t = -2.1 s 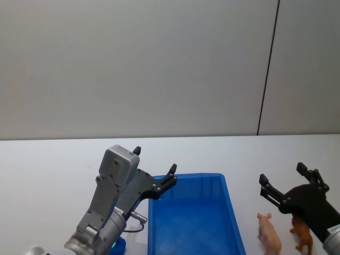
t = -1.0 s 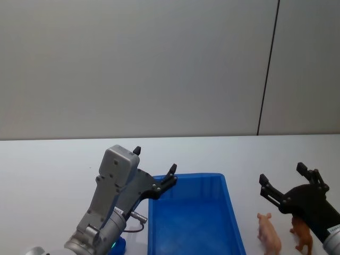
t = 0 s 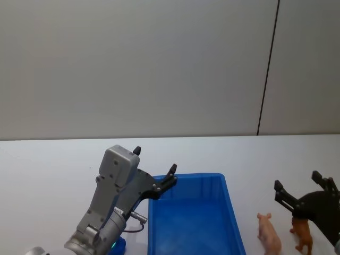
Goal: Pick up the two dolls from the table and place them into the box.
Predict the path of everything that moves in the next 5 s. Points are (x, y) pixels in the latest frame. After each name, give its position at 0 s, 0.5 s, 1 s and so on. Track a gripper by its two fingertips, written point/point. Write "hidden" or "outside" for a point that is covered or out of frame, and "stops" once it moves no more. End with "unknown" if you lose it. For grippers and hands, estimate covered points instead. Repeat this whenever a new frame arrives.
brown toy lion: (302, 229) (302, 229) (302, 229) (302, 229) (300, 228) (300, 211) (279, 190) (245, 196) (208, 208) (179, 218) (178, 218)
robot's right gripper: (275, 183)/(311, 173) (286, 201)/(322, 193) (286, 218)/(321, 211) (284, 229)/(315, 223) (290, 232)/(305, 229) (294, 217)/(306, 215) (274, 193)/(286, 190) (236, 189)/(247, 184) (201, 196)/(217, 188) (202, 199)/(231, 185) (235, 198)/(268, 187)

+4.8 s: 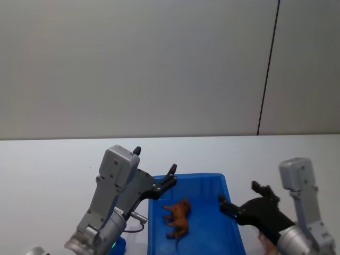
pink toy pig: (269, 235) (269, 235) (269, 235) (269, 235) (267, 232) (263, 214) (236, 196) (188, 234) (180, 248) stops
robot's right gripper: (220, 196)/(252, 185) (253, 205)/(287, 196) (258, 220)/(292, 212) (255, 236)/(282, 228) (260, 239)/(273, 235) (257, 222)/(269, 218) (233, 202)/(245, 197) (196, 199)/(216, 188) (197, 197)/(227, 183) (227, 194)/(259, 183) (248, 195)/(282, 185)

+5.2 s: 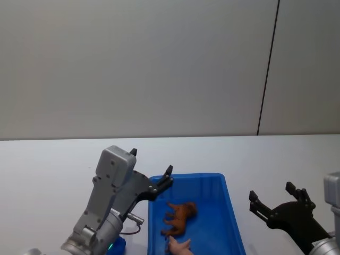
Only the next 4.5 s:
round blue toy: (114, 244) (114, 244) (114, 244) (114, 244) (114, 244) (113, 243) (114, 231) (127, 200) (154, 201) (168, 216)
robot's left gripper: (134, 151)/(168, 168) (114, 164)/(148, 178) (100, 185)/(134, 196) (95, 205)/(128, 216) (99, 221)/(126, 229) (106, 231)/(118, 234) (110, 222)/(117, 224) (125, 190)/(130, 192) (152, 170)/(159, 174) (180, 160)/(199, 175)

